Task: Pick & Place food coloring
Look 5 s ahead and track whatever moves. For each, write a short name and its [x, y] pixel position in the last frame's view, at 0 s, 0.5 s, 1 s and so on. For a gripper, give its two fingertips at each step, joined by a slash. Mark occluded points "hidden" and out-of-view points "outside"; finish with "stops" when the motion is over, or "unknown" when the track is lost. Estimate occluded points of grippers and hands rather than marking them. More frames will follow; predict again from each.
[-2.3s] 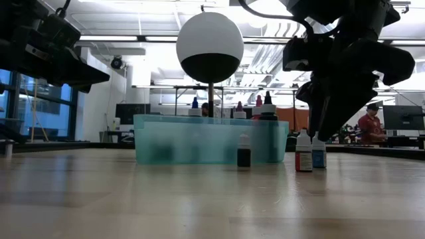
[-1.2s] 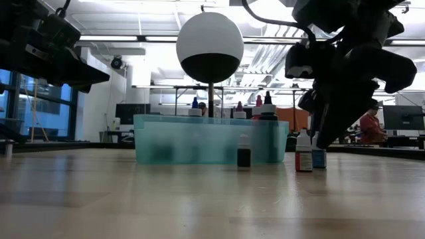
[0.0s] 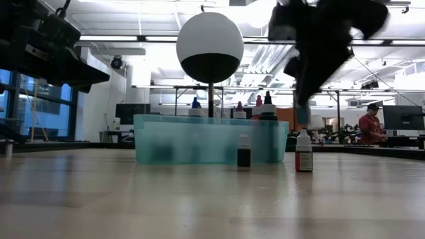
small blue-label dropper bottle: [303, 110] [239, 48] [207, 82] [205, 118] hidden hidden hidden hidden hidden hidden hidden
robot's right gripper: [298, 108]/[296, 110] [235, 45]/[236, 48] [203, 77]/[205, 80] [202, 119]/[204, 120] [202, 131]/[205, 132] [203, 131]/[207, 133] [203, 131]/[208, 133] [202, 131]/[209, 133] [199, 122]/[208, 125] [217, 47]/[223, 55] [326, 52]/[320, 61]

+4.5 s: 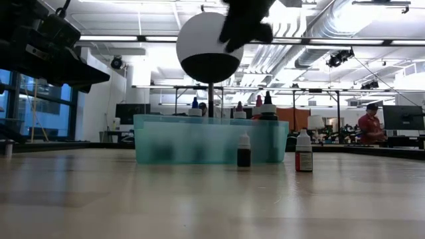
robot's right gripper: [217, 47]/[223, 55] [326, 52]/[320, 61] [330, 108]/[323, 115] [319, 118]/[306, 124] [312, 136]/[298, 138] [311, 144]/[296, 145] [312, 146]/[298, 147] [309, 143]/[297, 144] [302, 143]/[292, 144] [304, 142]/[293, 144] [302, 148]/[291, 149]

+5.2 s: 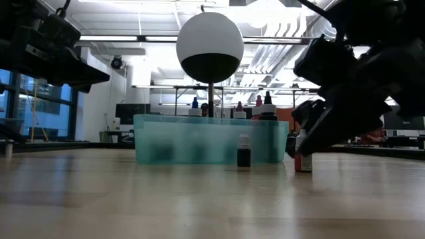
small red-label dropper bottle: [303, 152] [302, 150] [275, 126] [225, 89] [209, 77] hidden hidden hidden hidden hidden hidden
robot's right gripper: [297, 155]/[288, 157] [294, 153]/[288, 154] [265, 127]/[262, 129] [206, 74]/[208, 76] [199, 96]/[202, 98] [202, 126]/[206, 127] [204, 129]/[208, 130] [203, 129]/[207, 131] [202, 129]/[207, 131] [201, 128]/[208, 131] [195, 107]/[201, 110]

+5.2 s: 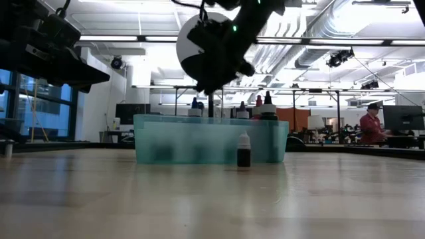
small dark bottle with white cap: [244, 151] [244, 151] [244, 151] [244, 151] [244, 151] [244, 151] [244, 151] [244, 151] [242, 150] [234, 141] [211, 109]
translucent teal plastic bin: [211, 140] [211, 140] [211, 140] [211, 140] [211, 140] [210, 140] [209, 140] [207, 140] [205, 140] [199, 140] [197, 139]
robot's right gripper: [197, 93]/[204, 96] [235, 32]/[240, 39] outside [319, 73]/[317, 87] [251, 134]/[257, 140] [240, 141]/[247, 145] [236, 145]/[243, 149] [236, 144]/[241, 147] [237, 144]/[239, 146] [232, 139]/[234, 141] [205, 102]/[206, 106]

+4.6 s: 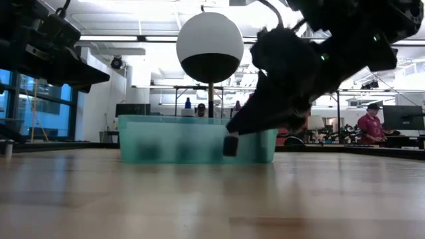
small dark bottle with white cap: [232, 138] [206, 102] [200, 80] [194, 62] [208, 85] [212, 102] [212, 111] hidden hidden hidden hidden
robot's right gripper: [227, 132]/[229, 134] [201, 94]/[202, 99] [195, 74]/[196, 77] [190, 56]/[193, 58] [210, 83]/[213, 85] [212, 96]/[216, 98] [208, 108]/[212, 109] [209, 118]/[213, 119] [211, 119]/[216, 120] [213, 124]/[218, 125] [213, 126]/[218, 127]

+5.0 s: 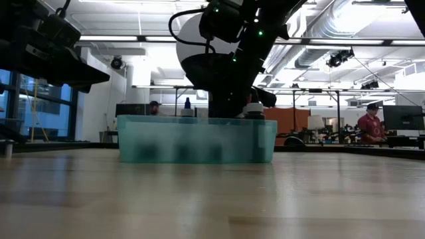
robot's right gripper: [213, 126]/[218, 127] [212, 126]/[218, 127] [212, 126]/[218, 127] [211, 126]/[217, 128] [209, 126]/[219, 128] [208, 113]/[218, 115] [218, 41]/[223, 47] outside outside [338, 11]/[338, 11] [332, 32]/[332, 32]

